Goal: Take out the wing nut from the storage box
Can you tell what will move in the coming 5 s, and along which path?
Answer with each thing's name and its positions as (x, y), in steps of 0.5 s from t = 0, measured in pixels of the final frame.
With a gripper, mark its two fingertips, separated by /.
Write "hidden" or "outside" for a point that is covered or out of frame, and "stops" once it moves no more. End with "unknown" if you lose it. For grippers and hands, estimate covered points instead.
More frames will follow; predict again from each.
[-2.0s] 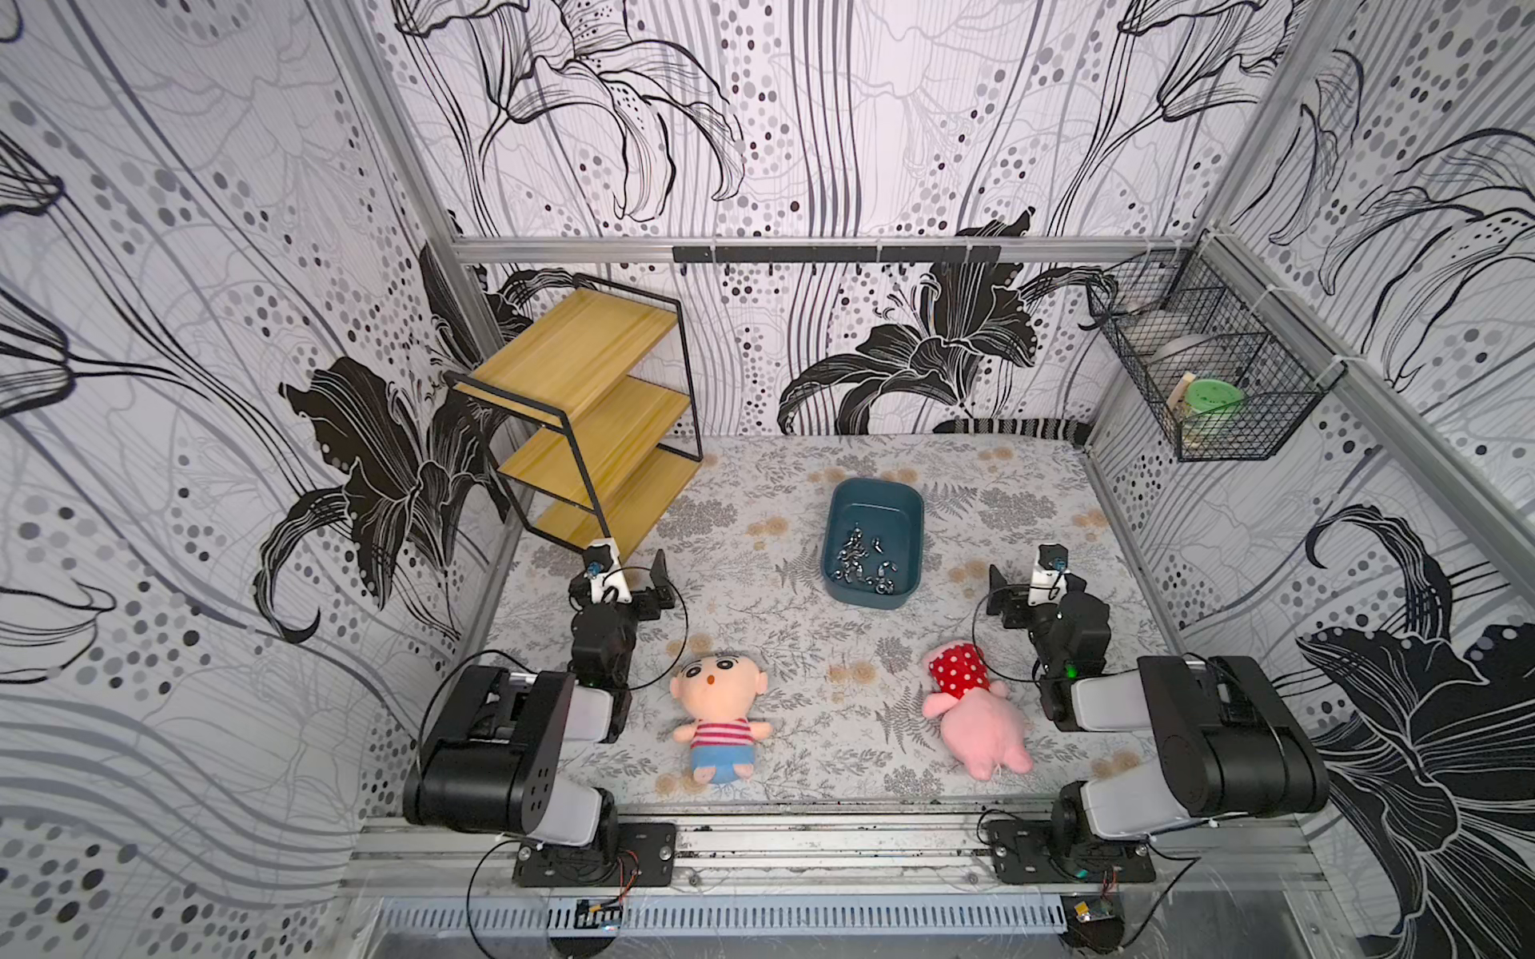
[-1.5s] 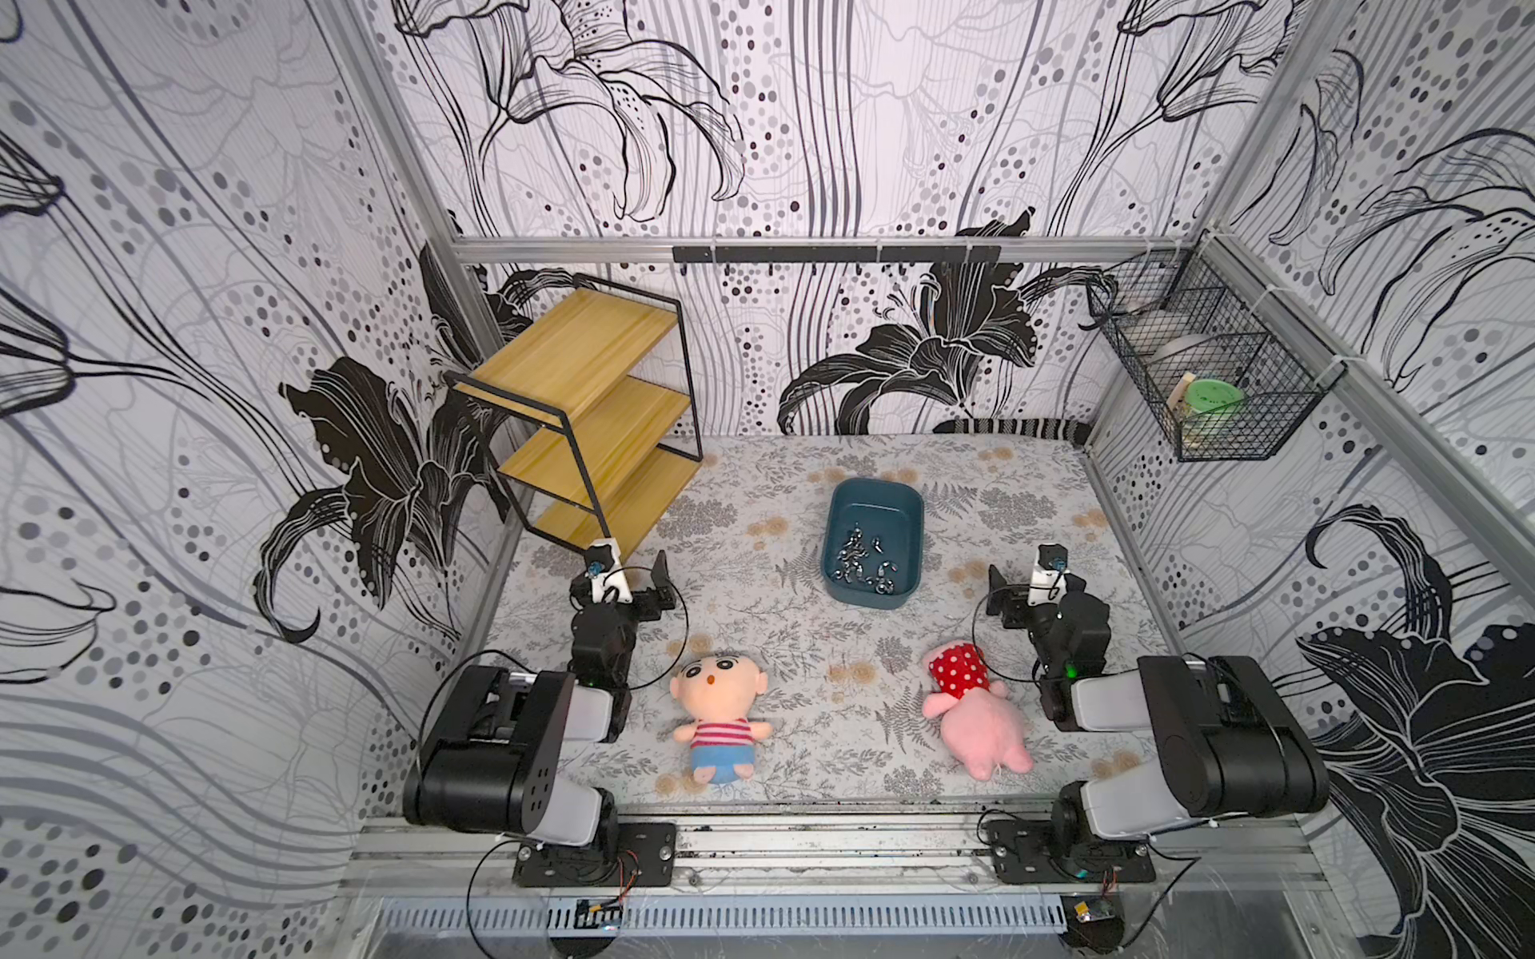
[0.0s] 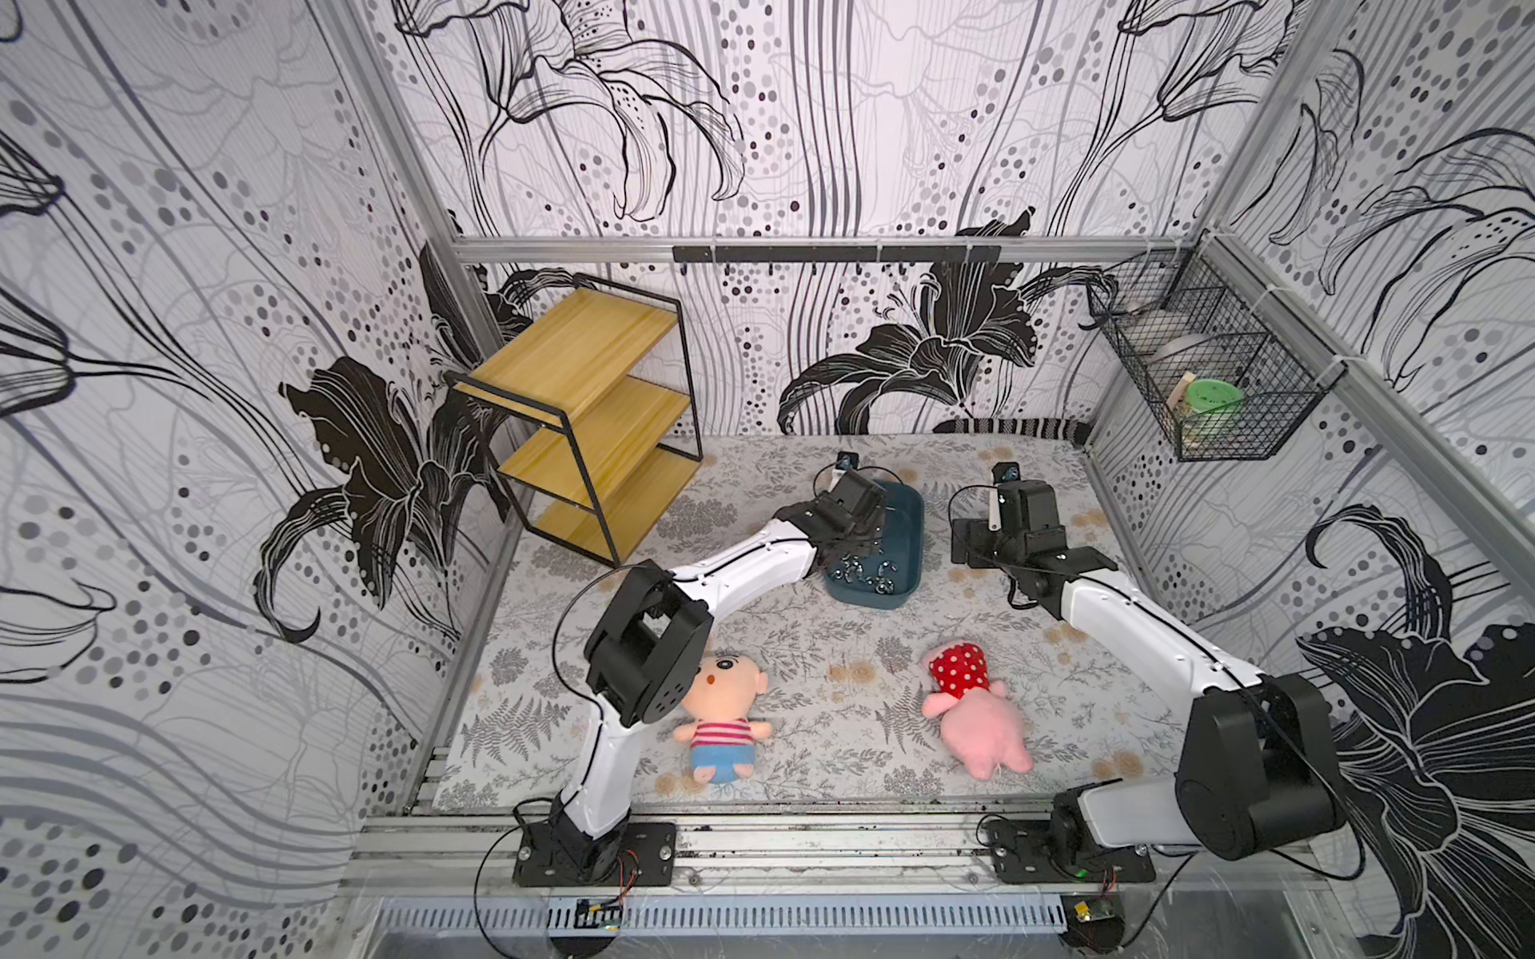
teal storage box: (873, 544) (873, 544) (873, 544) (868, 542) (842, 537) (787, 537) (773, 537) stops
metal wing nut: (878, 549) (878, 548) (878, 547) (875, 544) (847, 539) (791, 539) stops
metal wing nut: (861, 563) (861, 563) (861, 563) (859, 561) (832, 559) (777, 559) (764, 559) stops
left gripper: (851, 547)/(873, 549) (844, 544)/(864, 547) (836, 542)/(856, 545) (825, 537)/(842, 542) (796, 539)/(811, 544) (741, 539)/(756, 544) (737, 536)/(754, 541) (763, 528)/(782, 533) (790, 531)/(810, 536) stops
right gripper: (952, 561)/(952, 523) (949, 563)/(949, 525) (946, 565)/(946, 527) (938, 568)/(938, 530) (926, 571)/(926, 532) (911, 571)/(909, 530) stops

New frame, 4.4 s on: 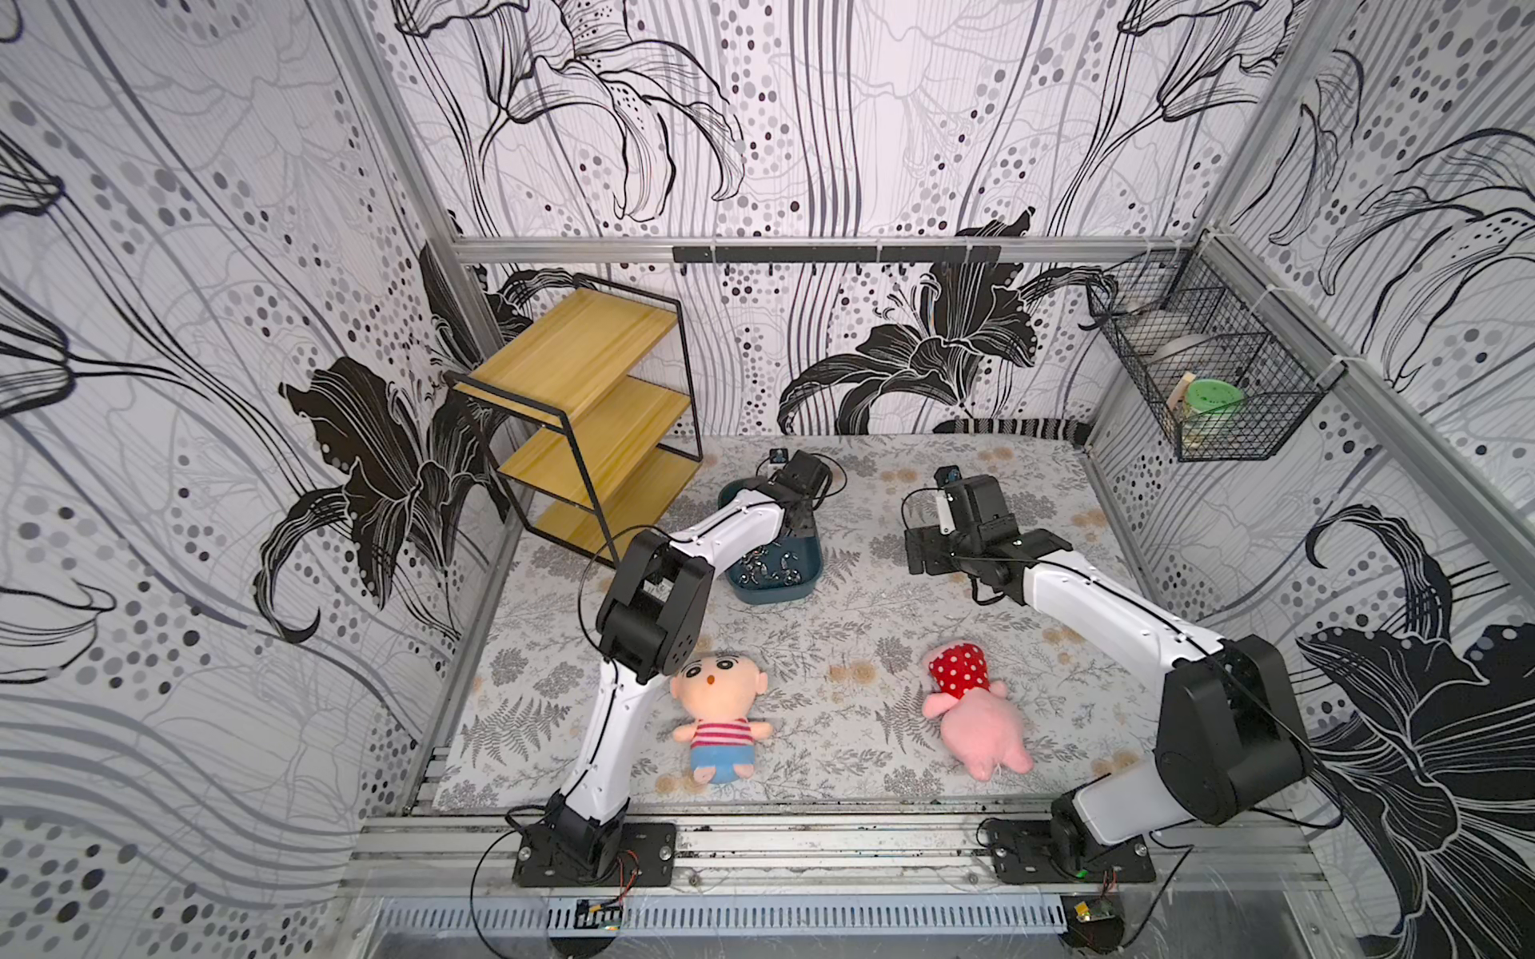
metal wing nut: (779, 542) (779, 542) (780, 542) (787, 542) (789, 540) (831, 524) (851, 535) (863, 554) (851, 557) stops
left gripper: (787, 537)/(806, 539) (783, 540)/(802, 542) (780, 542)/(798, 544) (784, 542)/(794, 544) (784, 540)/(794, 542) (826, 524)/(836, 526) (847, 535)/(856, 538) (859, 554)/(868, 556) (847, 557)/(856, 560) stops
right gripper: (907, 571)/(904, 530) (905, 571)/(903, 530) (904, 571)/(902, 530) (902, 571)/(899, 532) (902, 571)/(899, 532) (908, 569)/(905, 530) (922, 564)/(920, 525) (938, 559)/(938, 518) stops

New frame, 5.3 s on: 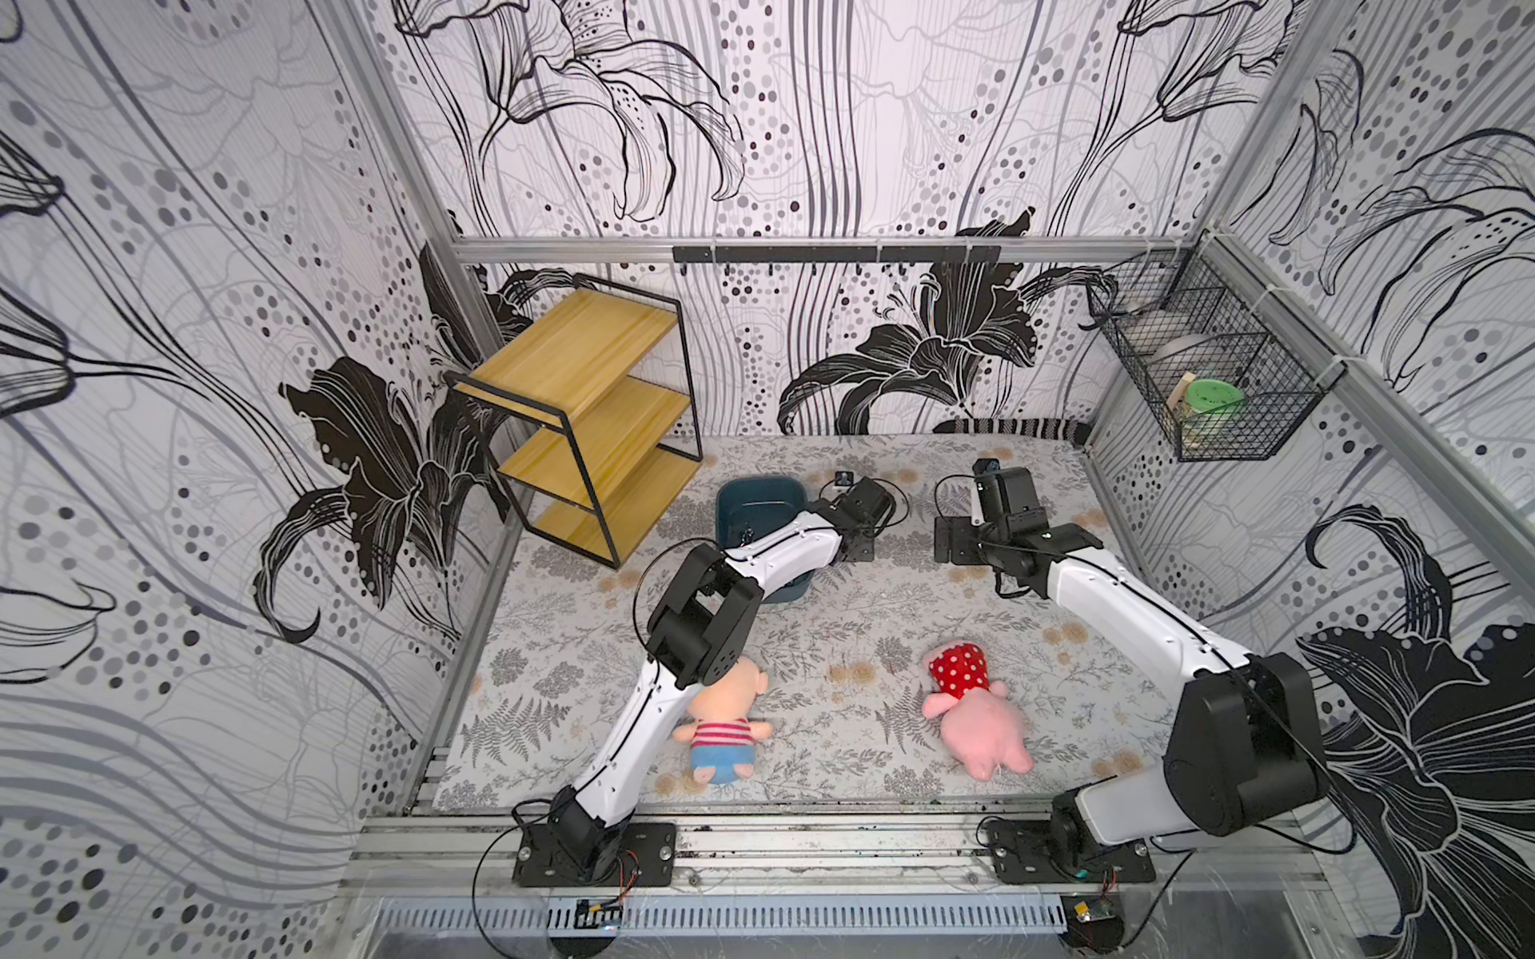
left gripper: (839, 554)/(856, 559) (841, 554)/(858, 559) (826, 540)/(843, 545) (787, 506)/(803, 511) (758, 519)/(775, 524) (762, 526)/(779, 531) (759, 528)/(774, 533) (761, 530)/(773, 534) (762, 532)/(772, 534) (763, 532)/(770, 535) (788, 519)/(795, 521)
right gripper: (933, 561)/(933, 518) (933, 561)/(933, 518) (930, 561)/(930, 518) (923, 561)/(921, 518) (914, 563)/(911, 521) (905, 566)/(902, 523) (901, 565)/(899, 522) stops

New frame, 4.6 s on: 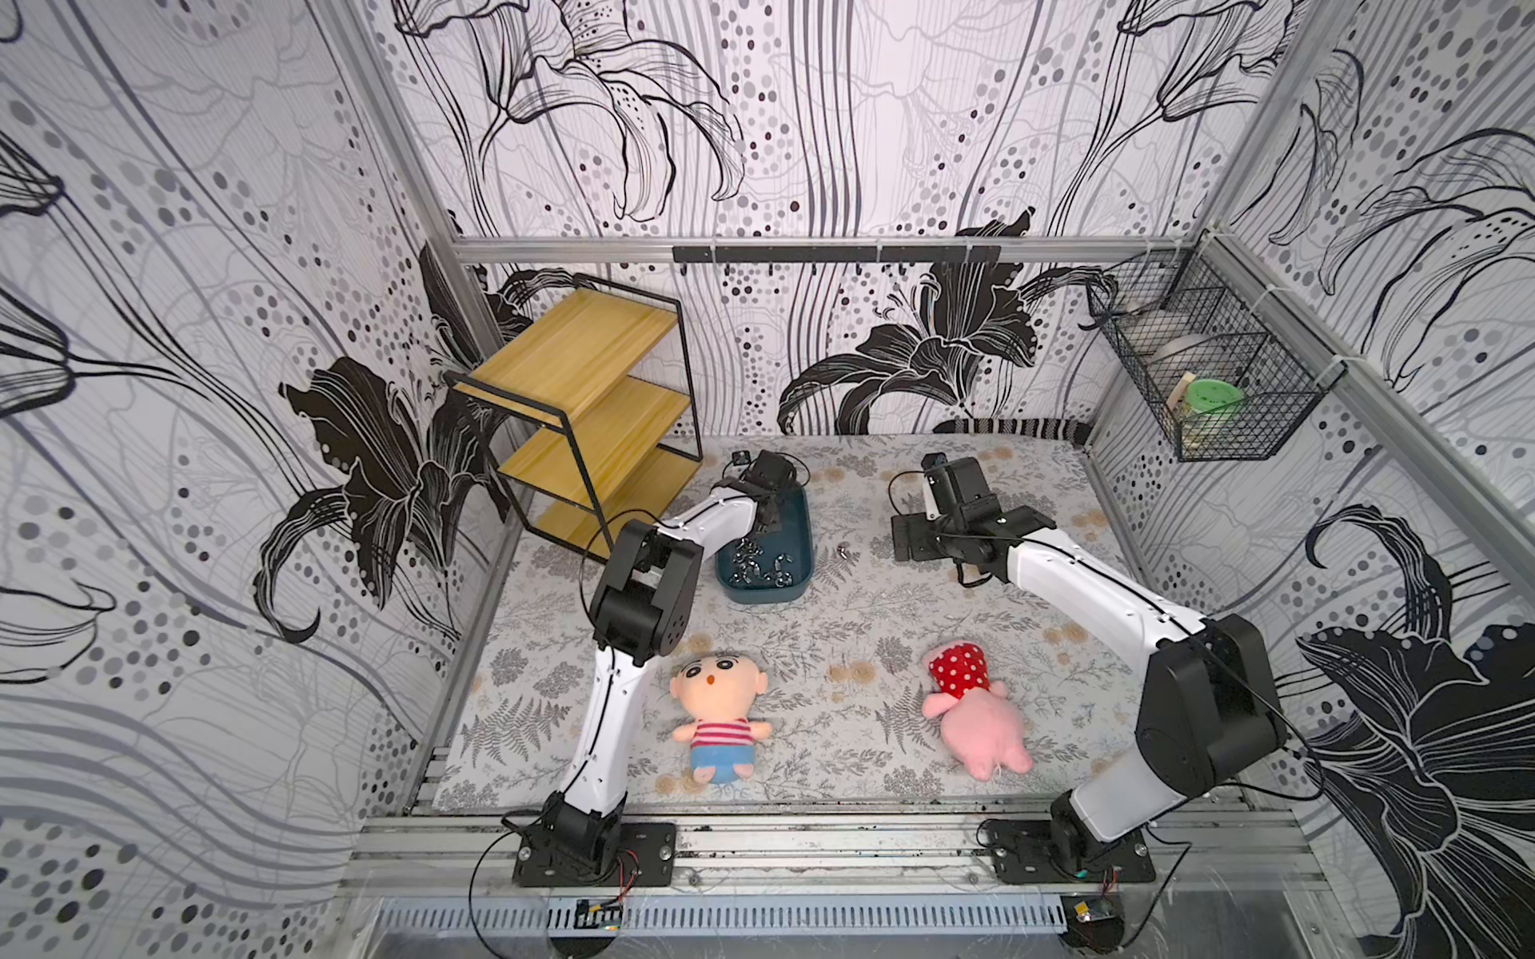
left gripper: (763, 532)/(770, 535) (794, 515)/(801, 518) (859, 531)/(866, 534) (866, 544)/(873, 546) (868, 554)/(875, 556) (866, 556)/(873, 558) (864, 558)/(873, 561) (860, 557)/(875, 561) (805, 558)/(823, 559) (738, 559)/(758, 556) (672, 561)/(693, 554)
right gripper: (895, 559)/(892, 515) (895, 559)/(892, 515) (928, 561)/(926, 518) (925, 564)/(923, 520) (921, 566)/(919, 523) (921, 566)/(919, 523) (921, 566)/(919, 523) (921, 566)/(919, 523) (874, 557)/(870, 519) (815, 546)/(809, 515) (756, 535)/(748, 511)

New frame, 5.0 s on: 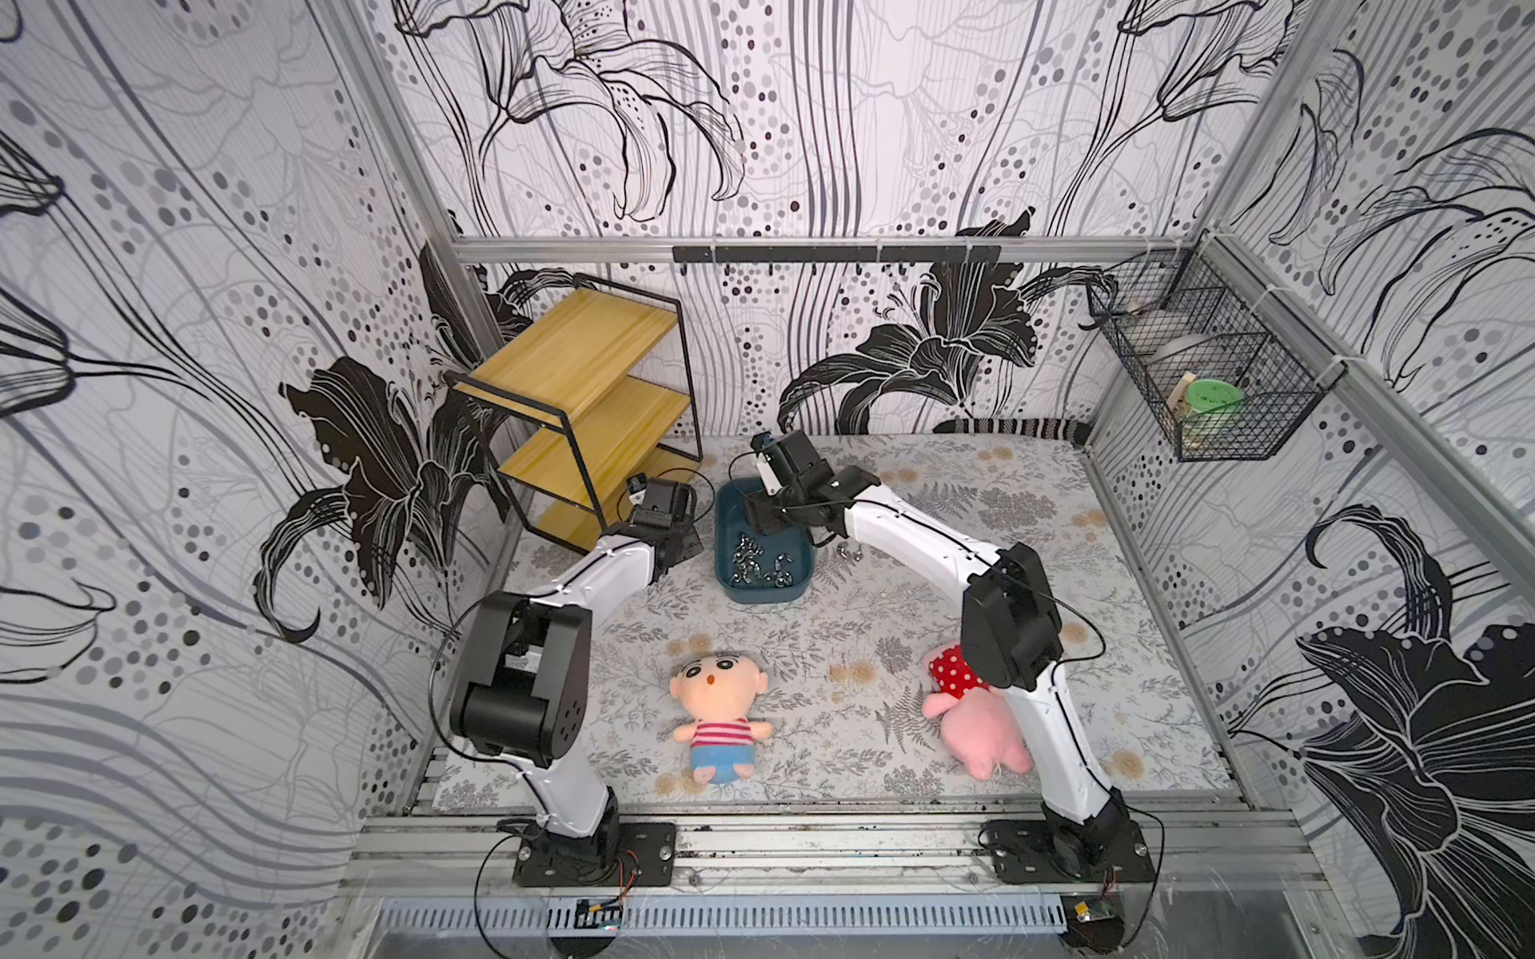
metal wing nut: (758, 559) (758, 559) (758, 559) (758, 559) (758, 559) (758, 559) (758, 559) (758, 556) (782, 537) (809, 567) (826, 587)
left gripper: (672, 561)/(693, 554) (674, 566)/(696, 558) (676, 571)/(699, 562) (671, 572)/(695, 562) (662, 566)/(686, 556) (660, 561)/(684, 551) (660, 561)/(684, 551) (672, 559)/(696, 549) (688, 556)/(710, 549) (697, 549)/(719, 543) (704, 544)/(725, 539)
right gripper: (756, 535)/(748, 511) (752, 546)/(745, 525) (747, 557)/(742, 539) (745, 547)/(740, 530) (742, 532)/(738, 515) (753, 556)/(748, 543) (756, 561)/(753, 551) (758, 559)/(756, 551) (779, 539)/(777, 532) (838, 545)/(836, 537) (882, 547)/(879, 538)

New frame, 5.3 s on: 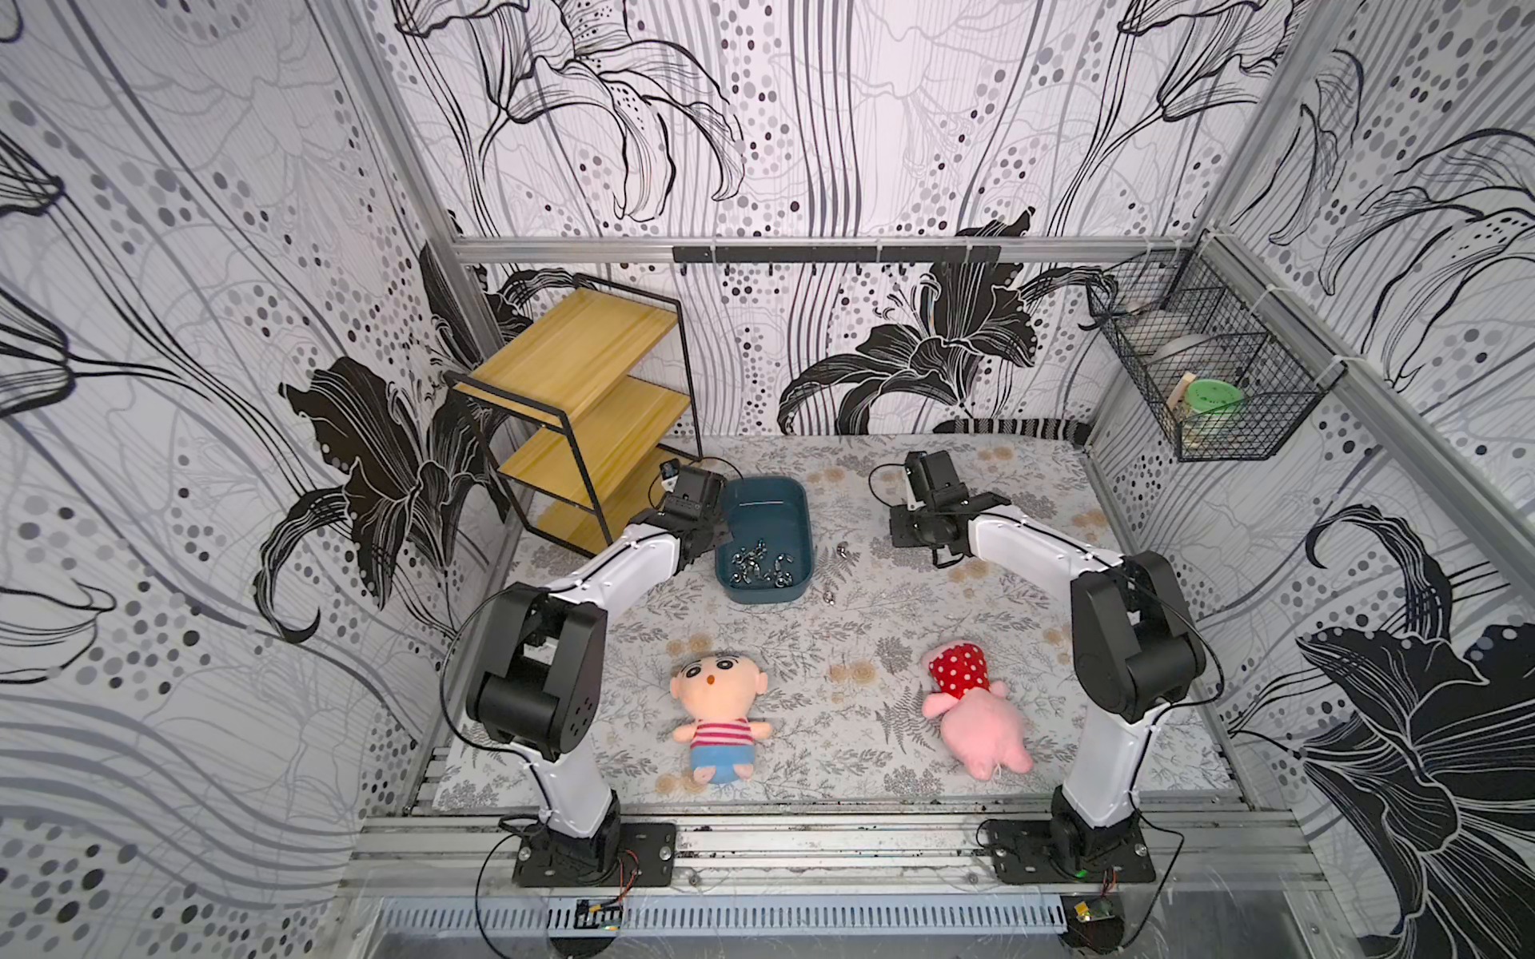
right gripper: (895, 544)/(892, 535) (895, 541)/(893, 531) (899, 537)/(897, 525) (897, 538)/(895, 523) (887, 547)/(884, 529) (874, 556)/(870, 538) (862, 565)/(857, 546) (847, 588)/(839, 569) (831, 612)/(821, 592) stops

